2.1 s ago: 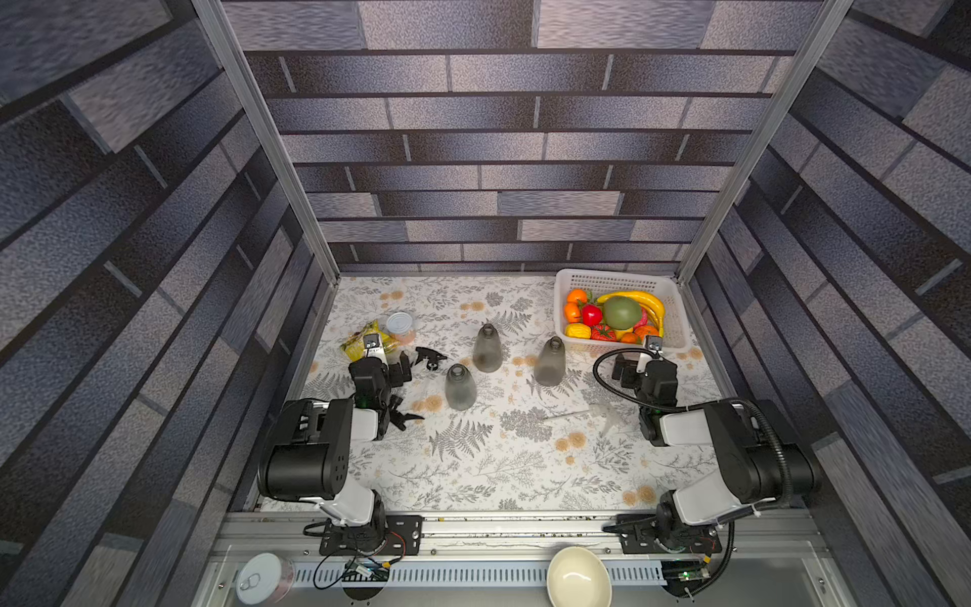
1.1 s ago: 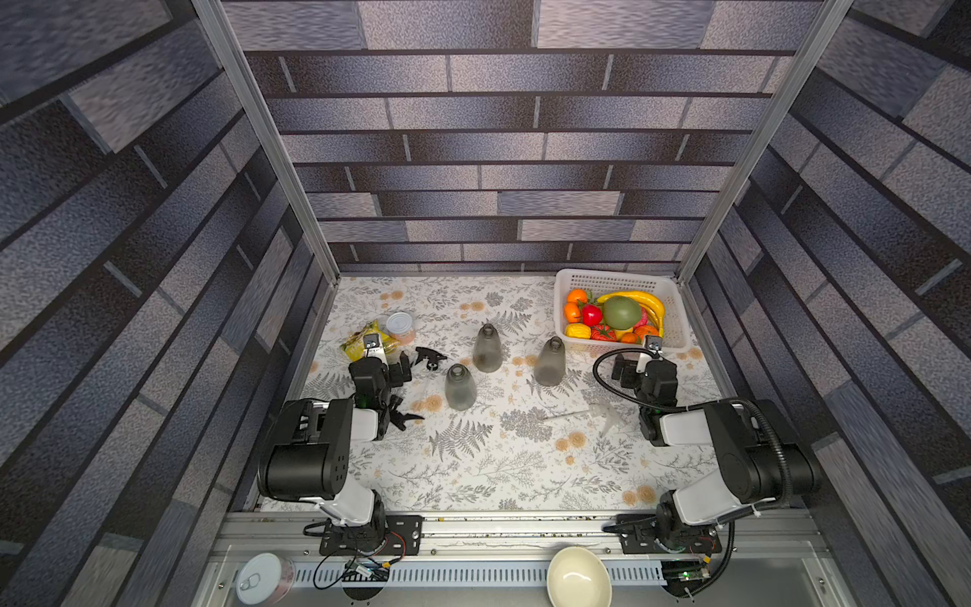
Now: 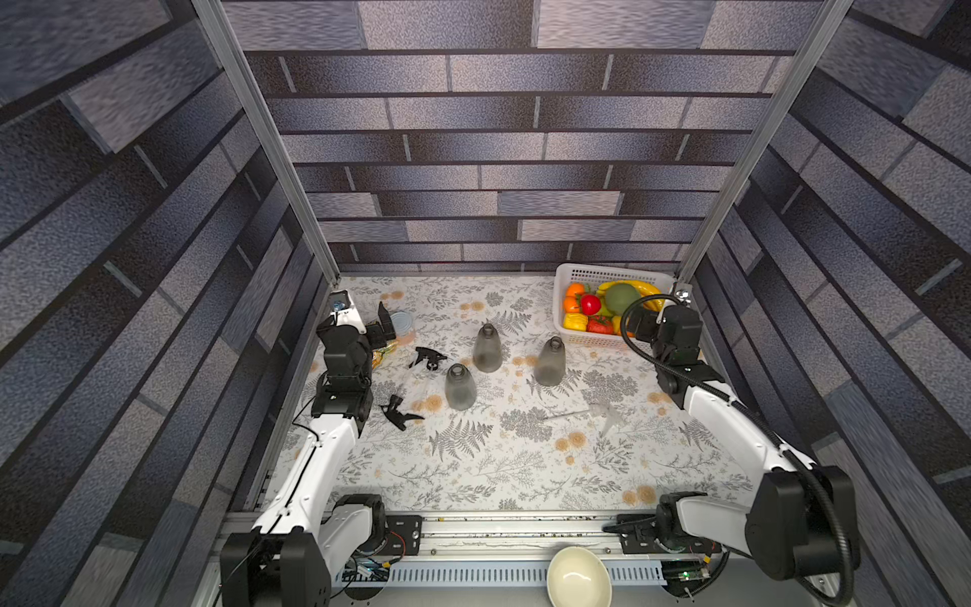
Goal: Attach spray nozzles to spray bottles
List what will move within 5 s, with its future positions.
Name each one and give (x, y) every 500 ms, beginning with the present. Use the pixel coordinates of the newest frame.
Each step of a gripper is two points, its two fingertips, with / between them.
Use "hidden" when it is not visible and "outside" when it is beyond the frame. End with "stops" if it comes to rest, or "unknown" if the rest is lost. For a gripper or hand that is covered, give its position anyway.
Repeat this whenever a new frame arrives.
robot's left gripper: (338, 315)/(381, 306) (332, 317)/(361, 296) (352, 337)/(356, 309) (400, 335)/(435, 320) (446, 355)/(481, 359) (446, 351)/(481, 356) (445, 352)/(480, 358) (443, 351)/(478, 357) (492, 364)/(524, 392) (517, 355)/(544, 389) (528, 353)/(553, 388)
robot's right gripper: (639, 307)/(680, 316) (636, 312)/(669, 325) (602, 337)/(627, 343) (579, 345)/(605, 347) (545, 356)/(576, 349) (540, 355)/(568, 349) (535, 351)/(558, 346) (536, 348)/(558, 343) (537, 332)/(558, 327) (544, 339)/(564, 333) (541, 344)/(558, 339)

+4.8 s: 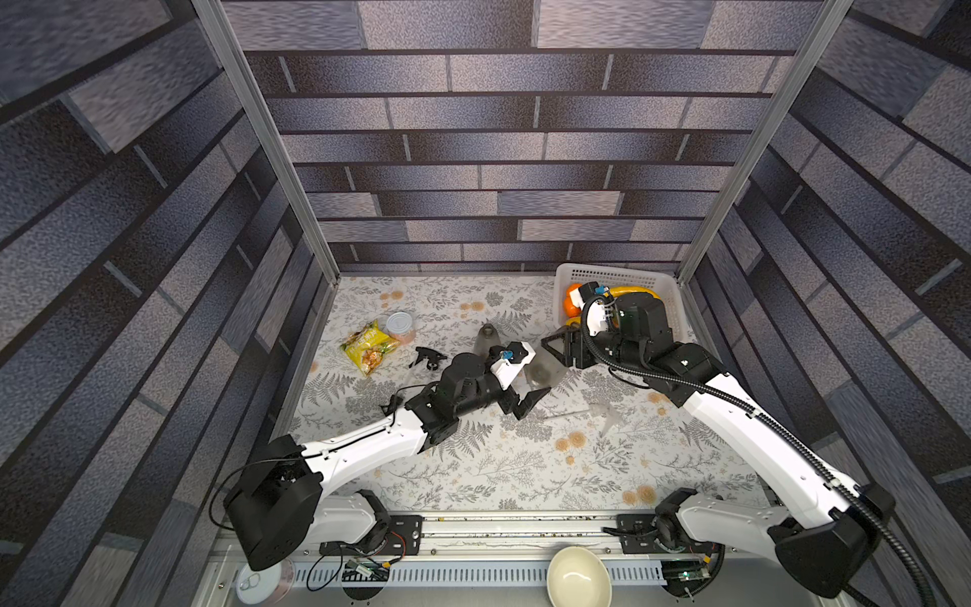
translucent gray spray bottle: (546, 363) (545, 366) (544, 365) (528, 348) (511, 341) (504, 347) stops
robot's left gripper: (523, 354)/(548, 389) (533, 350)/(558, 385) (536, 352)/(557, 383) (519, 342)/(543, 367) (500, 336)/(527, 361) (495, 343)/(522, 370) stops
robot's right gripper: (542, 343)/(561, 337) (539, 345)/(555, 342) (536, 345)/(553, 342) (542, 337)/(564, 334) (581, 370)/(611, 373) (570, 394)/(602, 396) (581, 414)/(612, 411) (585, 430)/(616, 430) (576, 406)/(607, 417) (572, 404)/(600, 417) (582, 402)/(603, 415)

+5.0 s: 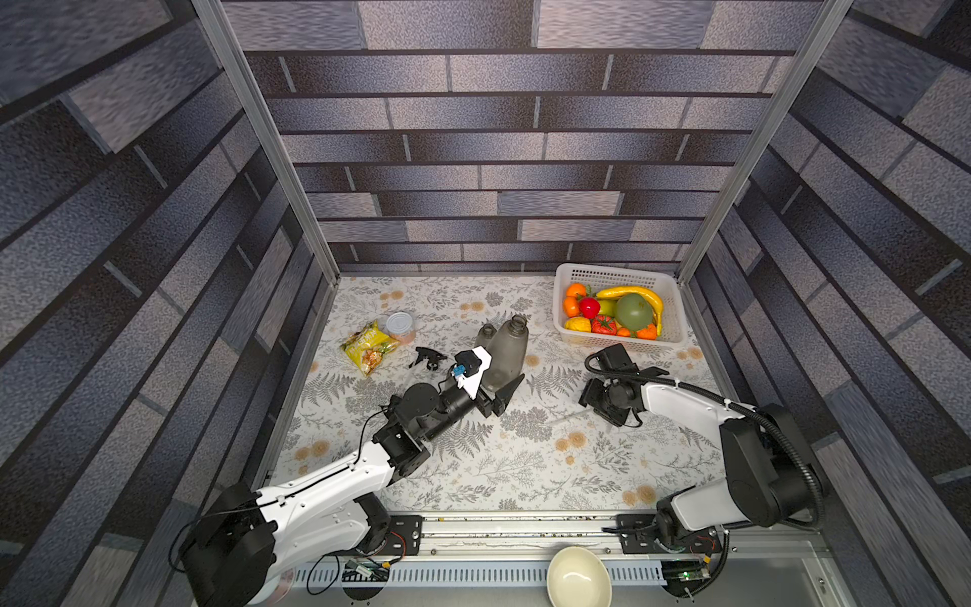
clear white spray nozzle: (596, 414) (596, 414) (596, 414) (596, 414) (596, 414) (595, 413) (590, 408) (580, 372) (580, 273) (562, 241) (539, 265)
robot's right gripper: (582, 402)/(603, 415) (586, 400)/(600, 405) (566, 413)/(579, 413) (566, 420)/(587, 422) (566, 410)/(582, 415) (564, 411)/(581, 416) (568, 405)/(579, 407) (569, 375)/(579, 377) (570, 265)/(578, 264) (545, 244)/(553, 240) (521, 268)/(529, 263)

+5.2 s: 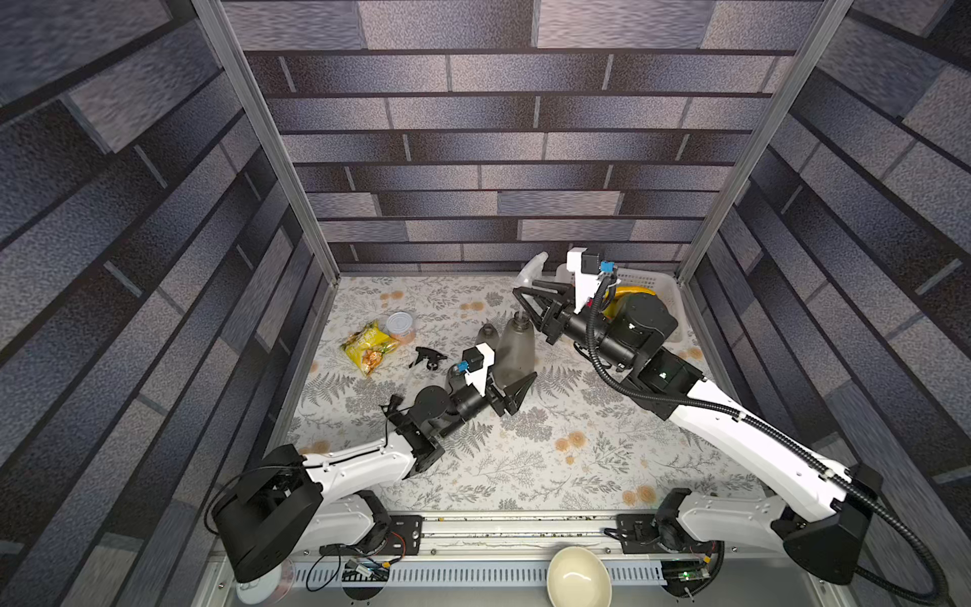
translucent gray spray bottle: (514, 352) (513, 351) (513, 351) (513, 353) (512, 354) (511, 353) (511, 349) (511, 345) (509, 343) (507, 340) (499, 335)
clear white spray nozzle: (529, 278) (528, 290) (526, 289) (528, 290) (529, 295) (526, 296) (522, 293) (519, 290) (516, 288) (512, 285) (499, 276)
robot's left gripper: (510, 348)/(535, 373) (510, 344)/(535, 368) (511, 345)/(535, 370) (511, 346)/(535, 371) (511, 348)/(535, 373) (511, 344)/(535, 369) (511, 330)/(538, 353) (508, 334)/(535, 357) (504, 333)/(531, 356) (503, 328)/(529, 352) (498, 320)/(525, 344)
robot's right gripper: (515, 289)/(522, 283) (514, 302)/(521, 296) (512, 303)/(519, 296) (514, 304)/(522, 297) (513, 309)/(520, 302) (517, 306)/(526, 300) (507, 295)/(520, 294) (505, 303)/(523, 299) (495, 311)/(518, 302) (495, 325)/(519, 313) (507, 349)/(529, 334)

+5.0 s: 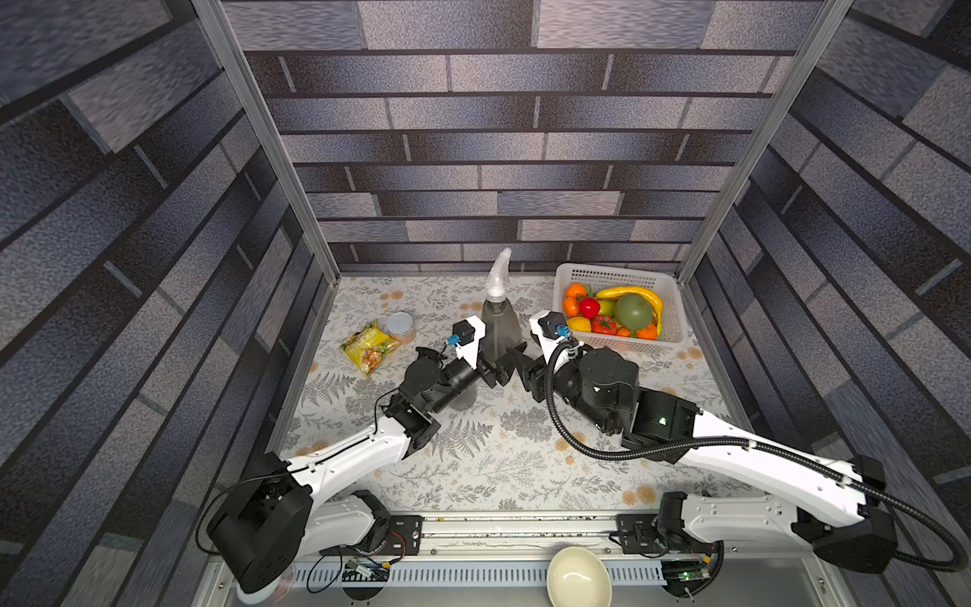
translucent gray spray bottle: (499, 335) (505, 343) (510, 345) (515, 348) (518, 350) (519, 352) (519, 353) stops
clear white spray nozzle: (499, 276) (511, 287) (518, 290) (524, 293) (529, 299) (529, 306) (531, 311) (534, 319) stops
robot's left gripper: (498, 320)/(525, 344) (506, 332)/(529, 358) (516, 340)/(534, 368) (521, 343)/(538, 372) (523, 345)/(540, 372) (522, 345)/(539, 372) (523, 347)/(540, 374) (519, 350)/(538, 378) stops
robot's right gripper: (507, 349)/(529, 334) (539, 333)/(568, 307) (535, 299)/(550, 274) (525, 286)/(530, 268) (529, 291)/(530, 279) (521, 307)/(524, 298) (525, 306)/(529, 300) (528, 311)/(533, 306) (530, 317)/(535, 312) stops

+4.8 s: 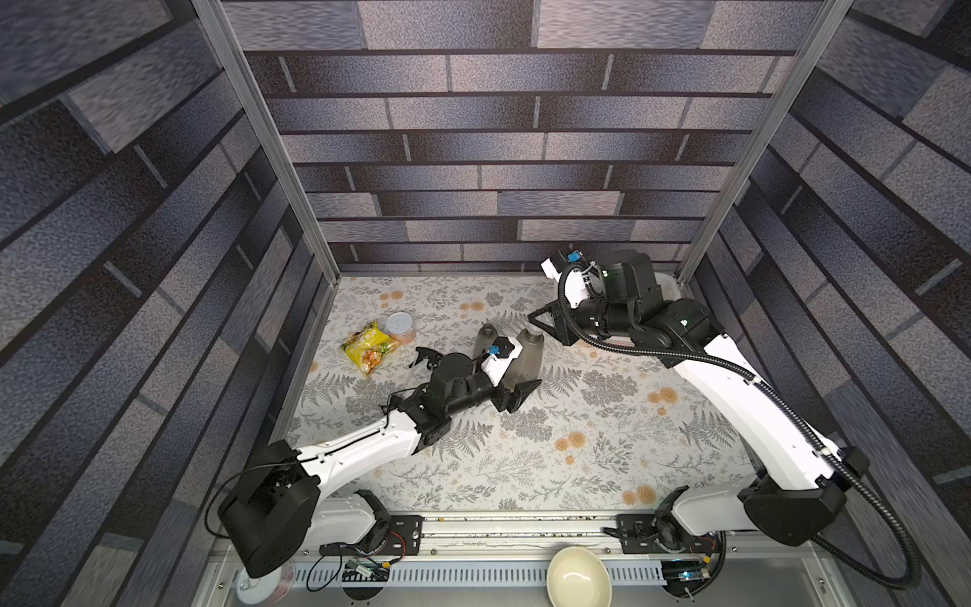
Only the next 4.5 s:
robot's left gripper: (520, 356)/(541, 382) (521, 347)/(546, 371) (521, 341)/(547, 363) (518, 337)/(545, 357) (522, 336)/(549, 358) (518, 332)/(546, 354) (517, 331)/(544, 353) (516, 336)/(541, 360) (522, 344)/(544, 372) (527, 348)/(547, 376)
robot's right gripper: (529, 319)/(536, 315) (531, 313)/(539, 310) (531, 305)/(540, 304) (532, 299)/(542, 299) (527, 288)/(543, 288) (520, 297)/(543, 294) (511, 301)/(538, 294) (571, 302)/(584, 295) (543, 324)/(551, 313) (538, 327)/(546, 316)

